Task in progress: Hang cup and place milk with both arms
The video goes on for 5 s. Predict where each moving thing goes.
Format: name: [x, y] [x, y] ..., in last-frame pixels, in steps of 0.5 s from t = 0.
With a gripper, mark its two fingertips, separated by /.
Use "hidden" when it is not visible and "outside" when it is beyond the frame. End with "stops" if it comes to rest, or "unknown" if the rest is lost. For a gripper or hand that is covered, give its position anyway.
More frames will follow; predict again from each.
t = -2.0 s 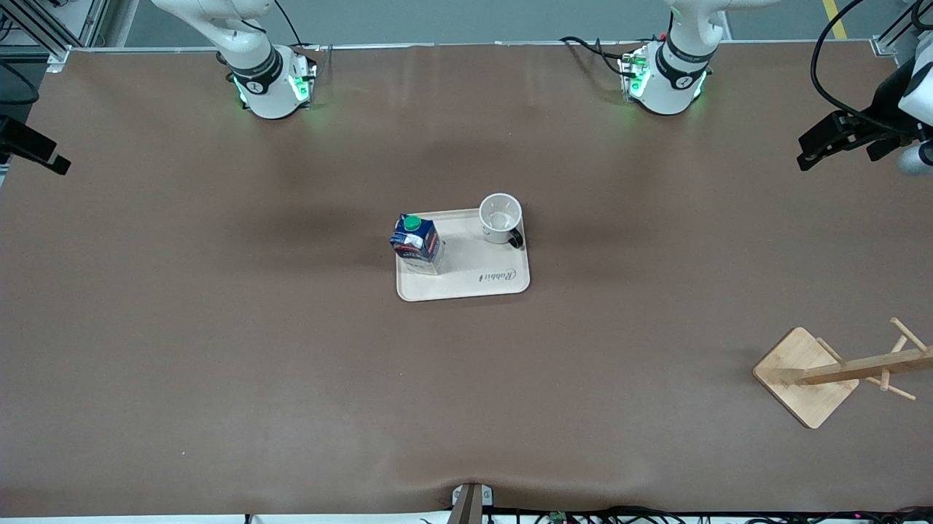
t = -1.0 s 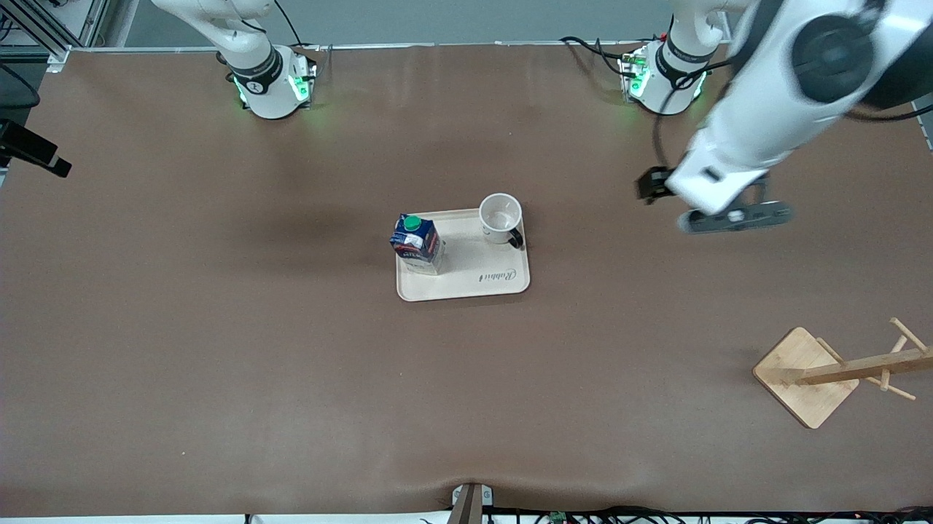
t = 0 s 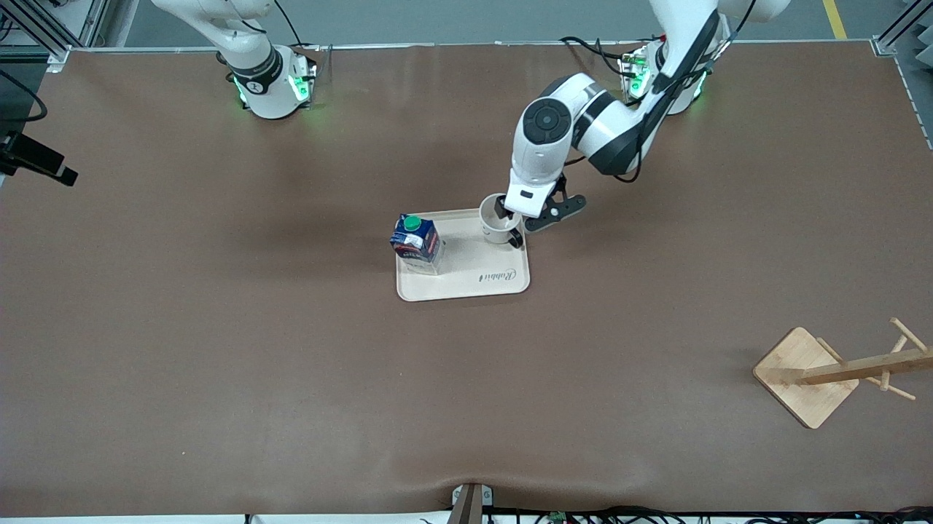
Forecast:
white smiley mug: [501, 220] [499, 222] [505, 231] [575, 257] [696, 280] [808, 277] [857, 274] [880, 285] [880, 312] [876, 326] [869, 348]
blue milk carton: [417, 243] [417, 243] [417, 243] [417, 243] [417, 243] [417, 243] [417, 243] [417, 243] [417, 243] [418, 242] [398, 238]
robot's left gripper: [510, 213]/[545, 197] [497, 209]/[520, 197] [512, 222]/[513, 221] [598, 249]/[600, 248] [722, 281]/[725, 280] [835, 276]/[838, 276] [887, 276]/[890, 276] [906, 289]/[909, 289] [915, 301]/[919, 301] [900, 304]/outside [881, 272]/outside
robot's right gripper: [18, 170]/[73, 180] [25, 182]/[78, 192] [37, 203]/[92, 210] [72, 233]/[123, 240] [123, 238]/[171, 241] [194, 246]/[240, 245] [308, 235]/[351, 246] [368, 219]/[406, 236] [389, 216]/[426, 234] [404, 221]/[438, 236] [386, 219]/[414, 234]

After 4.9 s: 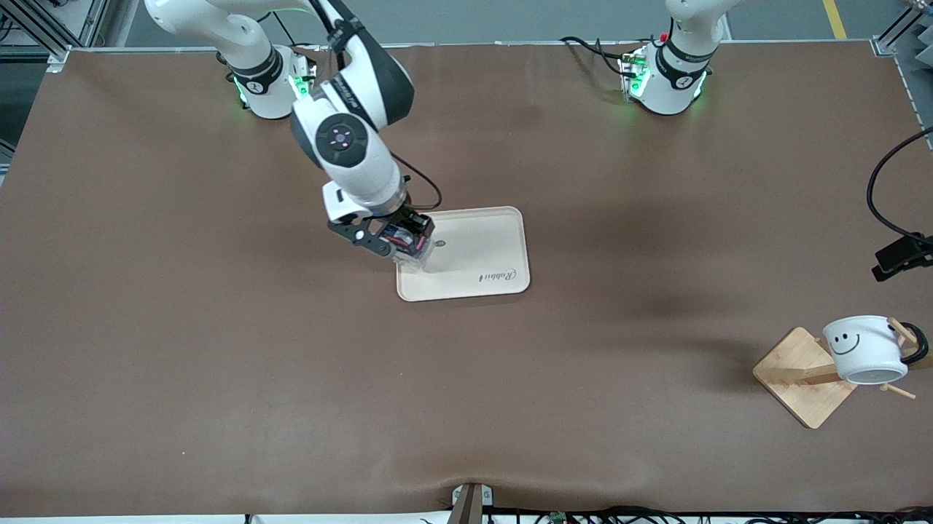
white smiley mug: [869, 349] [873, 335] stops
blue milk carton: [407, 237] [322, 240] [212, 246] [197, 251] [184, 256] [181, 258] [185, 255] stops
robot's left gripper: [879, 275]/outside [882, 244]/outside [865, 208]/outside [828, 176]/[891, 168] [811, 164]/[871, 153] [811, 166]/[871, 154] [815, 165]/[875, 153] [816, 164]/[876, 152] [817, 158]/[878, 146] [812, 156]/[873, 145] [810, 155]/[870, 144]
robot's right gripper: [392, 219]/[420, 233] [293, 224]/[322, 235] [180, 234]/[209, 241] [147, 240]/[172, 247] [157, 241]/[181, 249] [152, 244]/[176, 248] [150, 242]/[182, 249] [148, 242]/[183, 249] [110, 253]/[150, 259] [84, 267]/[132, 269] [76, 263]/[127, 264]

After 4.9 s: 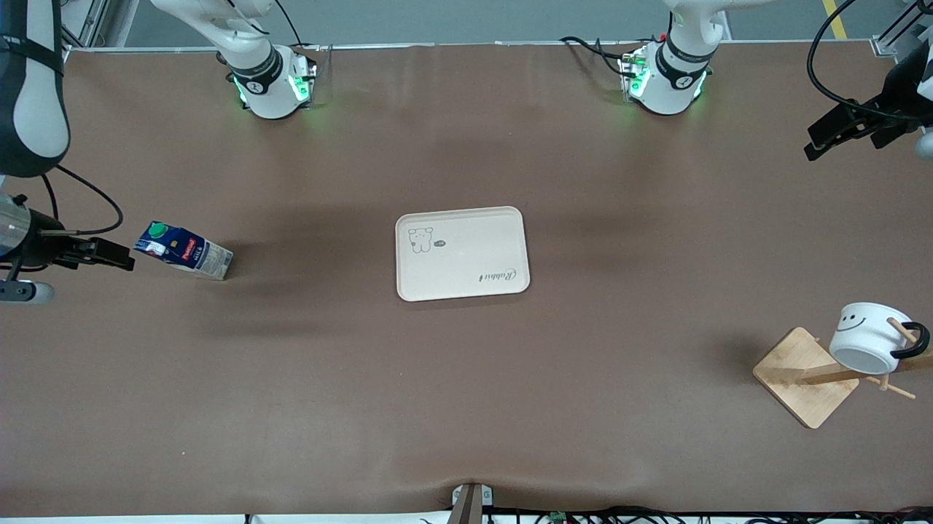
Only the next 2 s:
robot's right gripper: [79, 264]/[130, 266] [34, 240]/[90, 243] [19, 201]/[78, 203] [24, 176]/[83, 179] [24, 171]/[85, 175]

